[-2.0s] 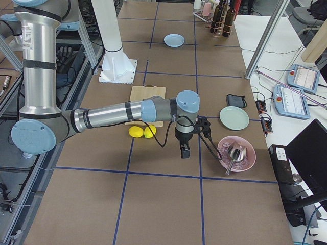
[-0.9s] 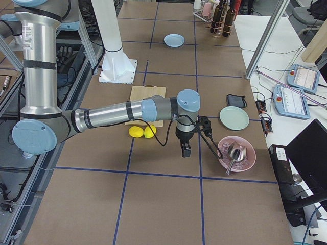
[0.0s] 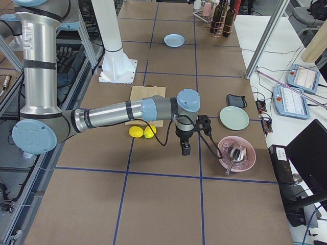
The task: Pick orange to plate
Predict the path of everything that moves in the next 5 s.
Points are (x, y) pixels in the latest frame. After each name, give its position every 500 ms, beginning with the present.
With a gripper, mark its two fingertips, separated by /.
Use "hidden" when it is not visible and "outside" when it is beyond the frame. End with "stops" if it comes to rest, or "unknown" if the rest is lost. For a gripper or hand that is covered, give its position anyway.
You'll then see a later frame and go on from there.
light blue plate: (174, 40) (174, 40) (174, 40) (174, 40) (174, 40) (174, 41) (174, 41) (187, 52) (188, 68) (185, 72) (183, 74)
left gripper: outside outside outside (177, 36)/(178, 34) (178, 36)/(178, 35) (178, 35)/(178, 34) (177, 35)/(177, 34) (189, 46)/(189, 44) (189, 61)/(189, 60) (188, 63)/(188, 61) (187, 63)/(187, 61)

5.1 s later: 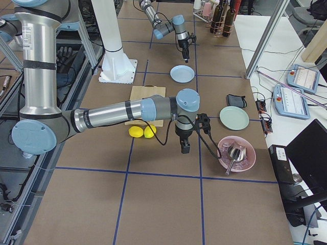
orange: hidden hidden hidden (192, 118) (192, 118) (192, 118) (192, 118) (192, 117) (192, 116) (191, 102) (191, 79)
left gripper: (186, 63)/(187, 61) (189, 48)/(189, 46) outside outside outside outside outside outside outside outside outside
right gripper: (185, 153)/(184, 148) (191, 139)/(189, 135) (196, 124)/(194, 120) (200, 110)/(197, 106) (196, 113)/(194, 109) (193, 116)/(191, 112) (193, 122)/(191, 116) (194, 121)/(191, 116) (195, 120)/(190, 115) (194, 105)/(190, 101) (192, 83)/(190, 78)

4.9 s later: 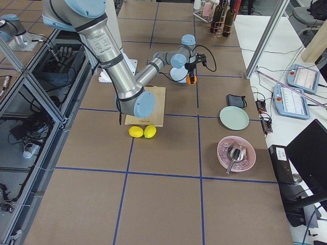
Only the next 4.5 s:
orange: (191, 80) (187, 75) (183, 72) stops
right gripper: (192, 83)/(191, 79) (187, 78)/(186, 74) (184, 74)/(183, 70) (186, 73)/(185, 70) (199, 77)/(198, 73) (205, 90)/(205, 87) (195, 122)/(195, 118) (184, 153)/(185, 148) (177, 172)/(178, 167) (174, 175)/(175, 170)

